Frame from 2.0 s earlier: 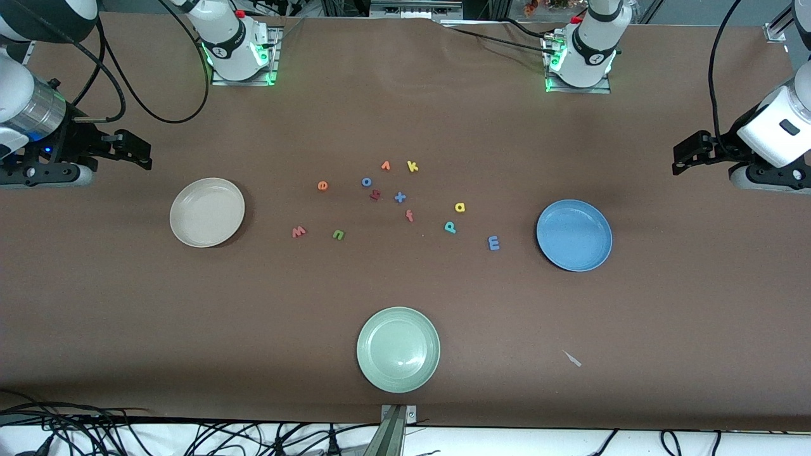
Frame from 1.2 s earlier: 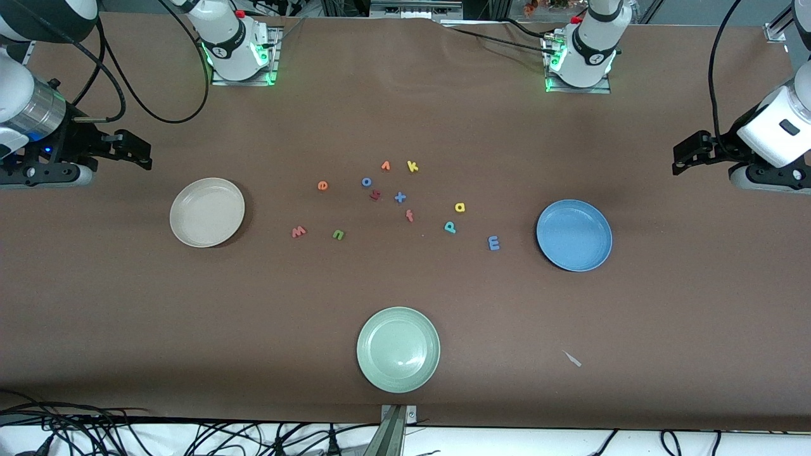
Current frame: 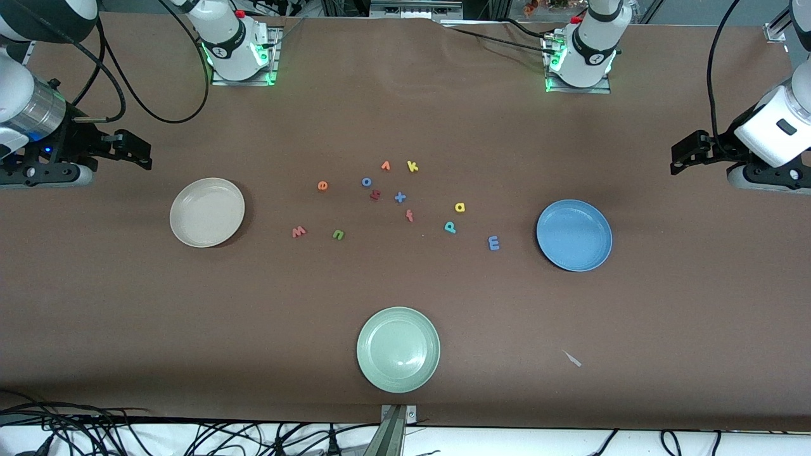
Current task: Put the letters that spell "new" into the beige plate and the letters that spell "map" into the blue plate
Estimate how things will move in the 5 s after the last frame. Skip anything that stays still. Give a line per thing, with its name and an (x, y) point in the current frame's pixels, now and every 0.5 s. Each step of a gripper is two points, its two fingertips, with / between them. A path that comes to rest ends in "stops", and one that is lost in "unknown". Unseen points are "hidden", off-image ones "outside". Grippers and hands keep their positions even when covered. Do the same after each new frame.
robot's left gripper: (674, 169)/(725, 174) (673, 169)/(725, 174) (673, 169)/(725, 174) (674, 170)/(726, 174) (669, 172)/(720, 177) (667, 172)/(718, 177) (637, 175)/(684, 182) (565, 213)/(605, 221) (497, 229)/(533, 230) (483, 240)/(517, 240) (483, 240)/(510, 240)
robot's right gripper: (99, 167)/(148, 165) (99, 167)/(148, 165) (99, 167)/(148, 166) (101, 168)/(150, 167) (125, 173)/(173, 169) (184, 182)/(228, 173) (251, 187)/(290, 181) (284, 178)/(319, 176) (295, 181)/(328, 179) (300, 185)/(332, 182) (306, 185)/(335, 183)

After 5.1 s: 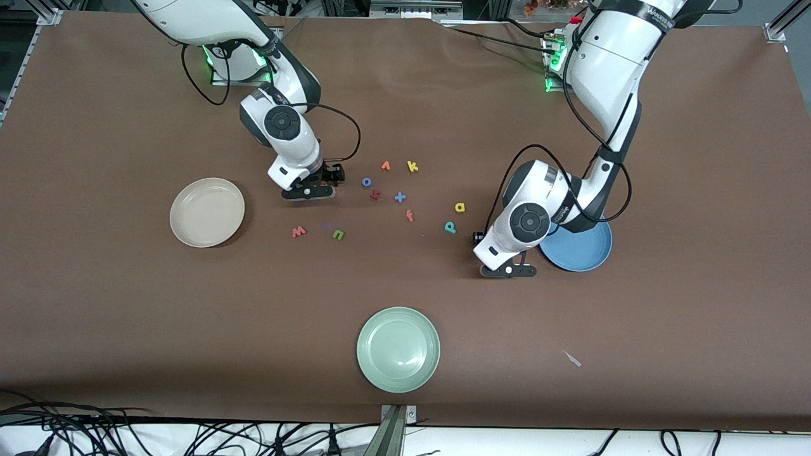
robot's left gripper: (481, 241)/(509, 242) (482, 243)/(509, 244) (489, 244)/(498, 244) (502, 244)/(512, 244) (575, 245)/(585, 247) (561, 236)/(579, 241) (511, 226)/(546, 235) (447, 223)/(480, 222) (434, 230)/(464, 225) (435, 225)/(454, 222) (440, 227)/(454, 224)
robot's right gripper: (307, 185)/(335, 183) (312, 186)/(332, 184) (315, 186)/(329, 185) (317, 187)/(326, 186) (300, 193)/(310, 192) (253, 212)/(263, 209) (213, 218)/(223, 215) (209, 218)/(238, 211) (249, 218)/(284, 219) (294, 222)/(326, 230) (316, 226)/(347, 236)

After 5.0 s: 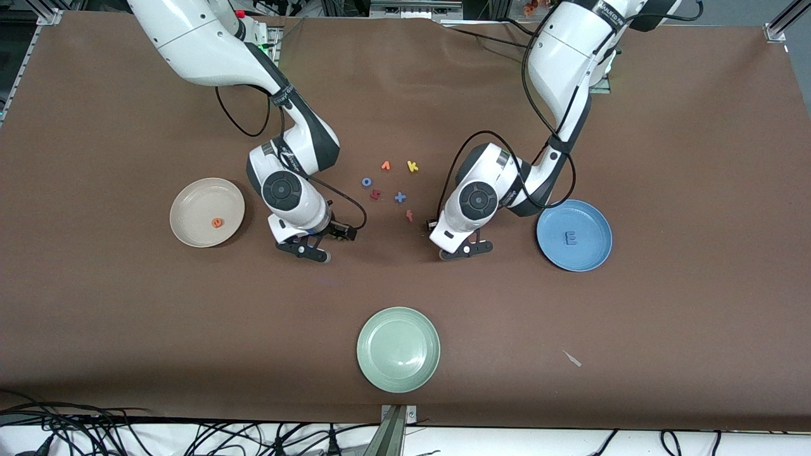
robot's left gripper: (440, 227)/(454, 224) (453, 226)/(462, 224) (502, 229)/(512, 227) (547, 240)/(558, 241) (562, 242)/(573, 244) (562, 242)/(573, 244) (562, 242)/(573, 244) (563, 242)/(574, 244) (564, 241)/(575, 242) (546, 236)/(568, 239) (518, 230)/(552, 235)
robot's right gripper: (316, 227)/(347, 236) (323, 227)/(349, 235) (331, 229)/(346, 233) (334, 232)/(343, 234) (312, 229)/(322, 231) (259, 213)/(268, 212) (211, 208)/(221, 206) (201, 210)/(230, 211) (234, 206)/(262, 223) (256, 223)/(277, 246) (285, 224)/(302, 249)

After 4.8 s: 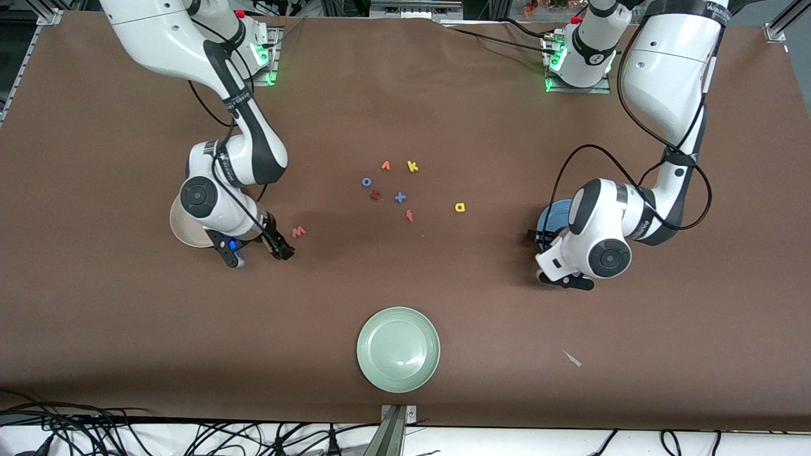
red letter w: (299, 232) (299, 232) (299, 232) hidden hidden hidden hidden (208, 206) stops
robot's left gripper: (534, 234)/(567, 240) (512, 228)/(546, 233) (514, 231)/(548, 235) (514, 231)/(548, 235) (514, 231)/(547, 235) (513, 231)/(547, 235) (493, 223)/(527, 226) (455, 212)/(488, 212) (440, 204)/(471, 205) (444, 204)/(470, 205) (450, 204)/(464, 204)
robot's right gripper: (273, 224)/(291, 250) (292, 225)/(308, 250) (294, 222)/(309, 247) (292, 220)/(305, 240) (296, 227)/(301, 233) (273, 220)/(279, 227) (235, 200)/(243, 204) (199, 198)/(213, 202) (187, 190)/(220, 197) (173, 169)/(212, 173) (144, 167)/(188, 165)

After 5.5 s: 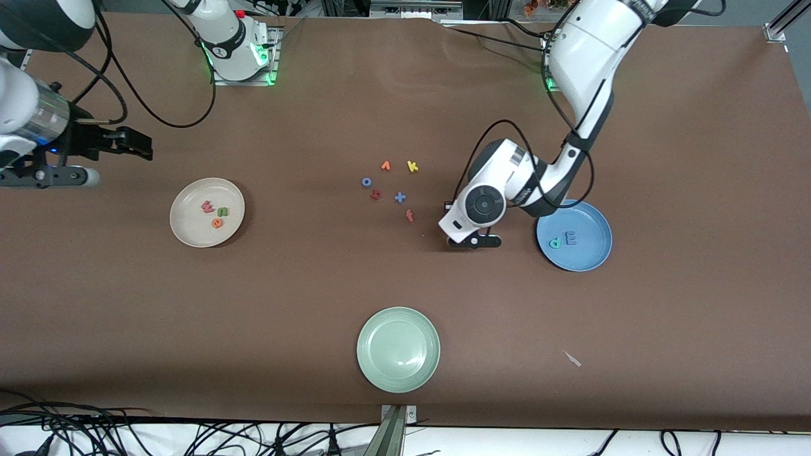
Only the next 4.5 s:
robot's left gripper: (461, 207)/(471, 207) (517, 214)/(528, 216) (543, 219)/(553, 221) (562, 219)/(572, 222) (563, 218)/(573, 220) (560, 215)/(570, 218) (551, 212)/(573, 219) (564, 230)/(603, 241) (615, 227)/(663, 236) (648, 195)/(699, 200)
robot's right gripper: (101, 156)/(150, 155) (94, 158)/(143, 157) (84, 156)/(134, 156) (87, 160)/(137, 160) stops

